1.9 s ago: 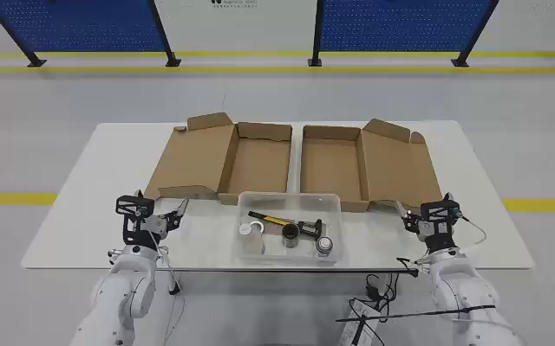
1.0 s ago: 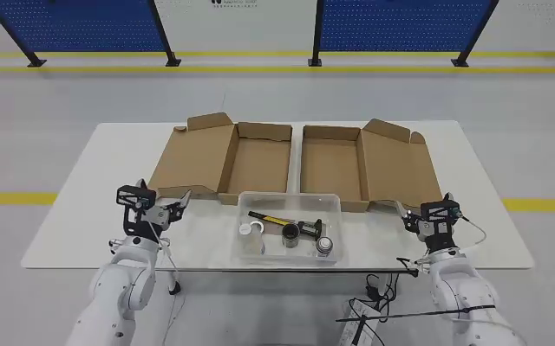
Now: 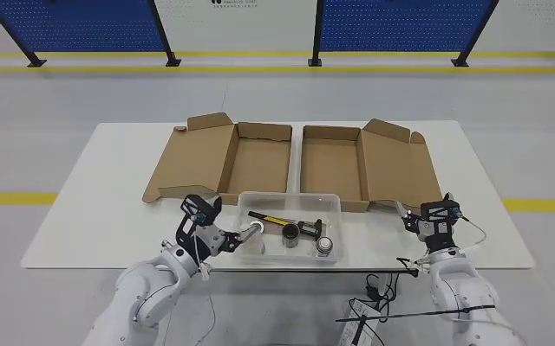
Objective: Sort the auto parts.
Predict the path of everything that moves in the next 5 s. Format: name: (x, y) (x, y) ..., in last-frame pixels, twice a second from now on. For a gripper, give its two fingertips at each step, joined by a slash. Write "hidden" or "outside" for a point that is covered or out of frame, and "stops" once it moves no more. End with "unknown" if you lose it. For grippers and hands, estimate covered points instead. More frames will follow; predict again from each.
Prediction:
clear plastic bottle: (251, 240) (251, 240) (251, 240) (252, 240) (255, 233) (260, 220) (271, 234) (271, 259) (271, 258) (263, 211) (258, 174)
robot's left gripper: (221, 201)/(260, 237) (233, 216)/(269, 252) (240, 221)/(274, 259) (246, 222)/(275, 254) (253, 221)/(273, 241) (252, 198)/(273, 215) (266, 212)/(279, 240) (270, 237)/(278, 271) (271, 236)/(280, 270) (261, 193)/(278, 220) (251, 153)/(274, 175)

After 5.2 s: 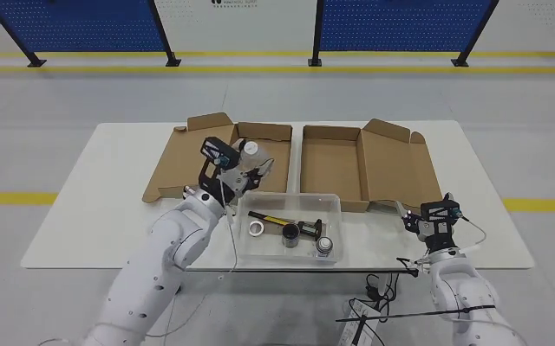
clear plastic bottle: (256, 162) (253, 156) (249, 153) (237, 149) (241, 164) (241, 169) (240, 172) (237, 175) stops
robot's left gripper: (251, 147)/(276, 165) (244, 142)/(272, 156) (244, 143)/(272, 156) (227, 139)/(254, 145) (234, 154)/(260, 159) (233, 160)/(257, 164) (234, 163)/(258, 168) (222, 164)/(263, 174) (218, 150)/(264, 163) (253, 168)/(293, 197) (257, 201)/(297, 220)

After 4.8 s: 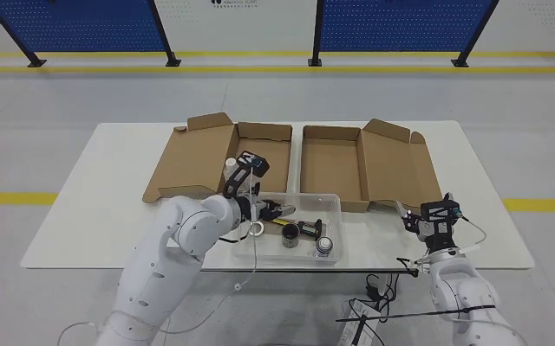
robot's left gripper: (257, 190)/(296, 214) (254, 207)/(294, 216) (253, 207)/(294, 216) (269, 221)/(312, 233) (264, 223)/(301, 233) (273, 226)/(297, 233) (278, 231)/(297, 238) (278, 234)/(298, 241) (278, 236)/(298, 243) (288, 236)/(288, 236) (292, 228)/(293, 228)

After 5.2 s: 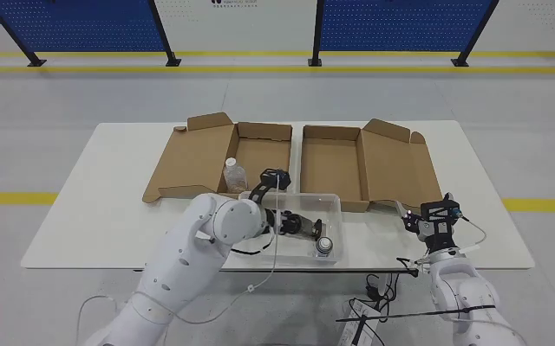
dark cylindrical container: (300, 226) (312, 241) (312, 267) (311, 272) (310, 235) (311, 182) (297, 175) (283, 169) (274, 164) stops
robot's left gripper: (294, 224)/(294, 224) (308, 240)/(309, 240) (317, 279)/(317, 280) (309, 279)/(309, 280) (309, 232)/(309, 232) (307, 180)/(308, 180) (290, 171)/(291, 171) (274, 167)/(275, 167) (272, 166)/(273, 166) (271, 163)/(271, 163) (266, 163)/(266, 163)

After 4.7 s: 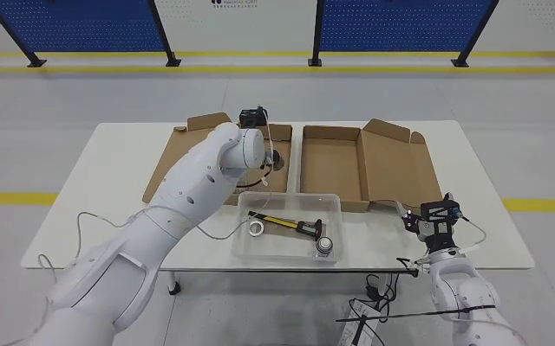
dark cylindrical container: (272, 160) (272, 167) (271, 173) (269, 178) (268, 183) (267, 185) (267, 187) (266, 189) (266, 189) hidden hidden
robot's left gripper: (268, 160)/(269, 160) (268, 167)/(269, 167) (268, 175)/(269, 175) (268, 181)/(269, 181) (267, 185)/(269, 185) (249, 177)/(287, 182) (257, 146)/(301, 157) (264, 139)/(308, 160) (261, 148)/(306, 170) (268, 155)/(311, 180) (306, 197)/(339, 238)

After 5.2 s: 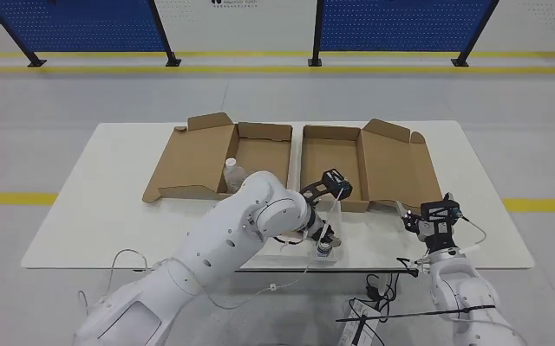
small white-capped can: (323, 247) (323, 247) (323, 247) (323, 247) (323, 247) (323, 247) (323, 247) (321, 247) (318, 244) (314, 236) (309, 229)
robot's left gripper: (309, 206)/(339, 250) (310, 214)/(338, 258) (314, 222)/(335, 256) (318, 232)/(332, 255) (319, 236)/(332, 259) (316, 235)/(332, 261) (316, 235)/(330, 259) (315, 236)/(328, 257) (317, 233)/(327, 249) (315, 225)/(325, 241) (309, 222)/(319, 238)

